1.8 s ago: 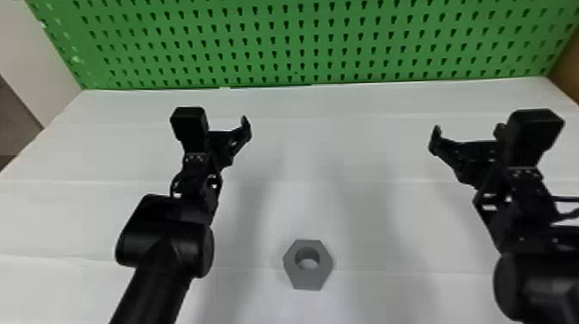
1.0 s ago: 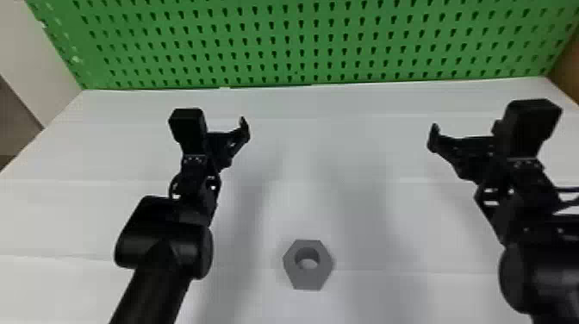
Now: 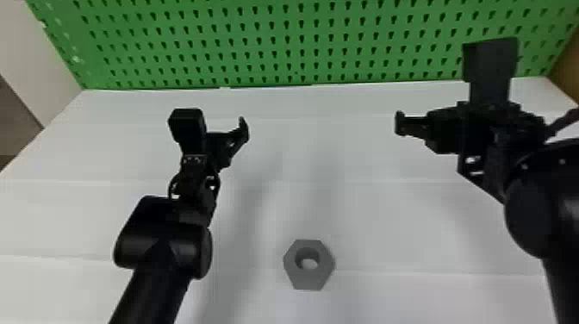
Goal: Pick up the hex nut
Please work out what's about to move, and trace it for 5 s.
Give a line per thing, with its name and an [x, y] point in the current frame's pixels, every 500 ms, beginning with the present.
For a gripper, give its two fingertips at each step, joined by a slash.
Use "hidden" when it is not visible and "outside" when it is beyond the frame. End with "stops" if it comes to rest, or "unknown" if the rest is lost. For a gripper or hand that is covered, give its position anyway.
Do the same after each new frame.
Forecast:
robot's right gripper: [401, 119]/[457, 110] [375, 128]/[427, 116] [356, 164]/[403, 150] [339, 187]/[382, 171] [326, 205]/[367, 186] [311, 215]/[349, 194] [302, 228]/[339, 206] [300, 240]/[336, 217] [301, 249]/[337, 226] [301, 254]/[336, 230] [303, 258]/[337, 234]

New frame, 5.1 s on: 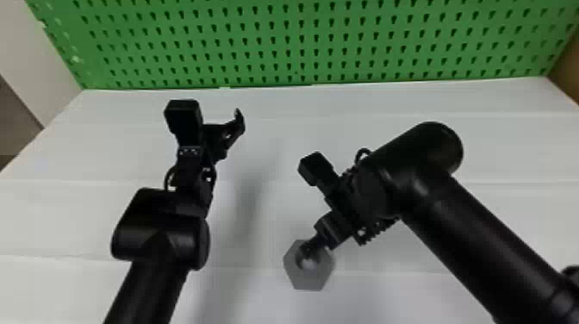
gray hex nut: [308, 264] [311, 260] [313, 256] [312, 253] [311, 250] [308, 238] [311, 213] [318, 184] [331, 157] [356, 134] [382, 125]
robot's right gripper: [303, 259]/[338, 235] [307, 261]/[334, 241] [315, 256]/[327, 247] [315, 254]/[325, 247] [314, 249]/[322, 244] [309, 239]/[318, 234] [314, 214]/[323, 209] [323, 184]/[332, 181] [336, 158]/[346, 155] [362, 133]/[372, 132] [391, 122]/[402, 121]

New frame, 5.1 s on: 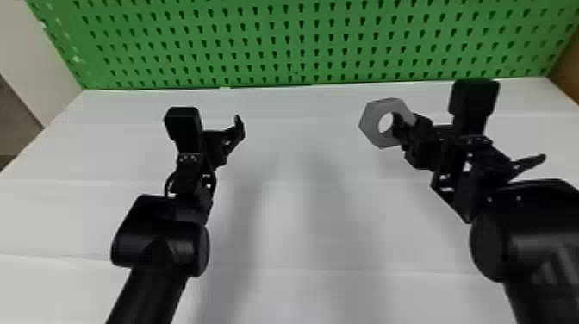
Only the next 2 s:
gray hex nut: [387, 123] [418, 120] [429, 127] [431, 128] [435, 127]
robot's right gripper: [398, 121]/[409, 120] [429, 119]/[441, 118] [441, 126]/[453, 125] [443, 127]/[456, 126] [448, 125]/[461, 125]

